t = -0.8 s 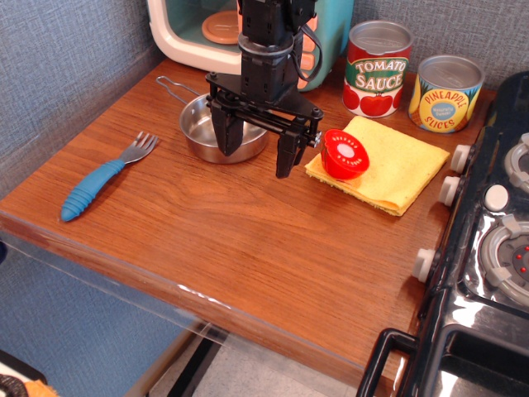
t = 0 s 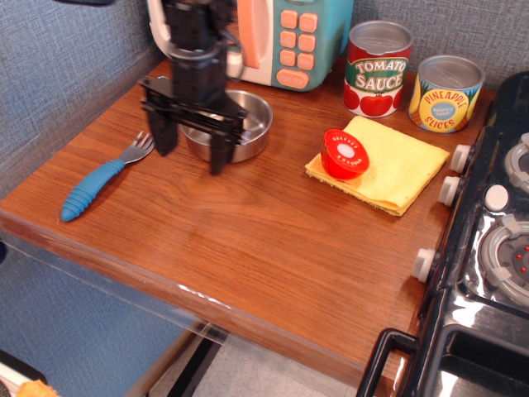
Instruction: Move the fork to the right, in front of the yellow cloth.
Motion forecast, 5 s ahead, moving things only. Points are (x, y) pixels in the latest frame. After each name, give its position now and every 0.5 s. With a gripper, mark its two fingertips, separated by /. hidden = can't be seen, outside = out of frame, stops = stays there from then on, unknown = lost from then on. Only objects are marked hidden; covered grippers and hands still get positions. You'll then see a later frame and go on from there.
fork with blue handle: (107, 175) (107, 175) (107, 175) (107, 175) (101, 173) (101, 177) (122, 168) (229, 238) (277, 240) (300, 244) (307, 248)
black robot gripper: (164, 155)/(217, 174) (121, 149)/(168, 169) (72, 169)/(119, 188) (63, 173)/(109, 195) (72, 178)/(103, 193) (82, 187)/(108, 195) (104, 174)/(135, 181) (211, 245)/(238, 254) (256, 251)/(285, 260) (279, 255)/(309, 265) (277, 254)/(320, 267)

